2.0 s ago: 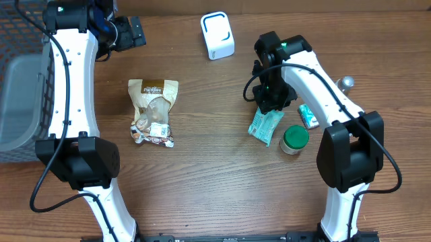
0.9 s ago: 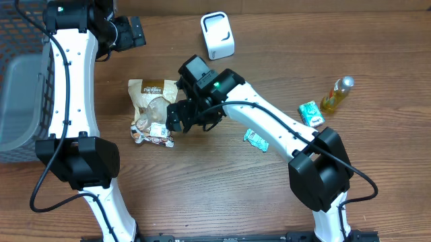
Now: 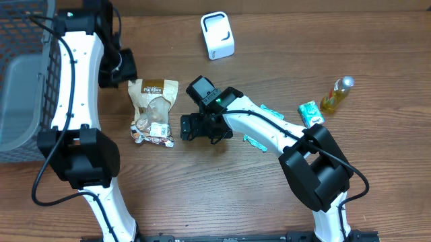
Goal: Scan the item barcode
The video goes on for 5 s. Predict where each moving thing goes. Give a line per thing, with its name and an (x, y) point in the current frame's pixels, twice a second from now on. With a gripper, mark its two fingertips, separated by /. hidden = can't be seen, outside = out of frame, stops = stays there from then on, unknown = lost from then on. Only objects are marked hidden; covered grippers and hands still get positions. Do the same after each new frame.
beige snack pouch with clear window: (153, 112) (153, 112) (165, 112) (176, 113) (183, 113) (183, 113) (183, 113) (183, 113) (187, 126) (184, 135) (184, 135)
robot's left gripper: (120, 88)/(135, 83) (124, 111)/(140, 107) (140, 123)/(153, 119) (159, 126)/(174, 124) (161, 112)/(178, 110) (171, 92)/(171, 92) (162, 100)/(166, 99) (143, 101)/(148, 100) stops
robot's right gripper: (185, 137)/(214, 135) (183, 131)/(212, 129) (183, 128)/(212, 126) (187, 126)/(216, 123) (186, 121)/(215, 119) (203, 110)/(203, 110) (192, 105)/(192, 105) (194, 115)/(194, 115) (197, 135)/(197, 135) (176, 153)/(178, 153) (182, 136)/(186, 137)

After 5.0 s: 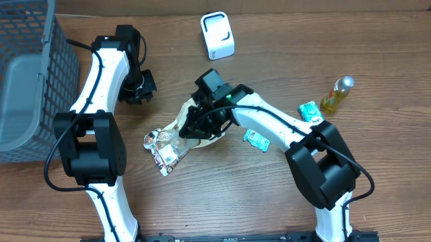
robot's left gripper: (142, 103)/(148, 100) (143, 103)/(148, 101) (152, 108)/(152, 108) (144, 113)/(144, 113) (150, 131)/(159, 129) (159, 144)/(170, 142) (155, 127)/(169, 123) (154, 149)/(169, 145) (159, 161)/(175, 157) (154, 158)/(171, 152) (155, 151)/(173, 146)
robot's right gripper: (182, 136)/(186, 137) (203, 117)/(210, 118) (209, 110)/(217, 111) (198, 111)/(215, 109) (192, 114)/(210, 108) (195, 119)/(214, 113) (196, 119)/(215, 114) (193, 121)/(214, 116) (193, 122)/(216, 117) (191, 121)/(215, 115) (196, 124)/(214, 121)

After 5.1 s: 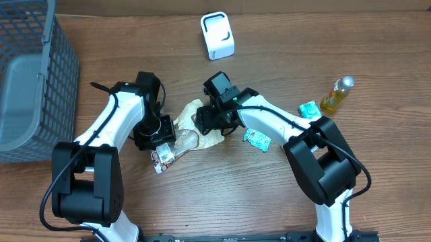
robot's left gripper: (156, 149)/(173, 144) (159, 140)/(176, 136) (145, 146)/(170, 141) (155, 149)/(178, 143) (160, 140)/(180, 134) (161, 137)/(180, 132) (161, 137)/(180, 132) (159, 137)/(179, 132) stops
robot's right gripper: (199, 125)/(216, 123) (207, 131)/(229, 133) (196, 124)/(223, 124) (197, 129)/(225, 129) (196, 130)/(223, 132) (202, 122)/(229, 127) (191, 123)/(217, 128) (186, 122)/(199, 126) (192, 124)/(203, 126) (196, 127)/(202, 128) (198, 128)/(202, 129)

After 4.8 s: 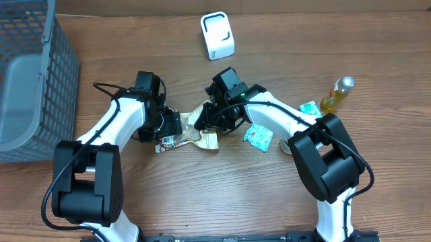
beige snack pouch with clear window: (188, 128) (188, 129) (187, 129) (187, 129) (187, 129) (186, 126) (187, 110) (192, 102) (196, 95) (198, 106) (194, 131)
robot's left gripper: (158, 137)/(180, 131) (151, 97)/(176, 91) (100, 89)/(133, 79) stops
robot's right gripper: (198, 127)/(202, 128) (199, 128)/(201, 129) (198, 128)/(201, 129) (198, 128)/(200, 128) (198, 128)/(199, 128) (198, 128)/(199, 128) (191, 106)/(191, 106) (205, 58)/(205, 58) (210, 41)/(210, 41) (196, 105)/(197, 105) (205, 121)/(210, 119)

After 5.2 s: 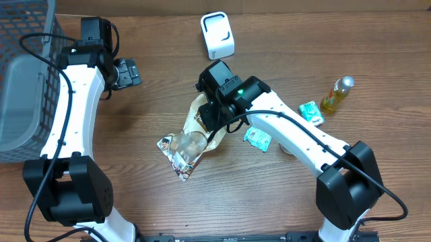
beige snack pouch with clear window: (193, 137) (199, 123) (195, 126) (198, 126) (199, 126) (198, 126) (197, 126) (194, 126) (191, 127) (186, 126) (185, 125)
robot's left gripper: (99, 90)/(132, 79) (100, 87)/(133, 76) (160, 107)/(160, 107) (163, 124)/(163, 124) (163, 130)/(163, 130) (164, 132)/(164, 132) (165, 137)/(166, 137) (165, 136)/(165, 135) (165, 135)/(165, 135) (162, 135)/(162, 135) (161, 135)/(162, 135)
robot's right gripper: (209, 121)/(209, 120) (223, 109)/(223, 109) (218, 119)/(222, 120) (210, 109)/(227, 109) (208, 107)/(226, 104) (207, 116)/(224, 112) (205, 118)/(223, 115) (198, 122)/(217, 123) (189, 121)/(206, 123) (183, 124)/(193, 126) (184, 122)/(195, 125)

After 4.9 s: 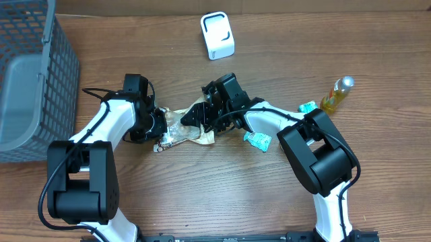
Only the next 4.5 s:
beige snack pouch with clear window: (185, 125) (185, 124) (183, 123) (181, 121) (182, 122) (185, 116) (185, 108) (191, 113) (191, 85) (211, 47)
robot's left gripper: (161, 135)/(162, 135) (161, 135)/(162, 135) (161, 135)/(162, 134) (160, 135)/(160, 135) (159, 137)/(159, 137) (131, 98)/(137, 96) (101, 105)/(131, 92) stops
robot's right gripper: (183, 122)/(195, 125) (183, 119)/(194, 123) (183, 118)/(193, 121) (185, 118)/(186, 119) (186, 120)/(186, 120) (193, 113)/(193, 113) (191, 108)/(191, 108) (199, 114)/(199, 114) (195, 90)/(195, 90) (217, 34)/(217, 34)

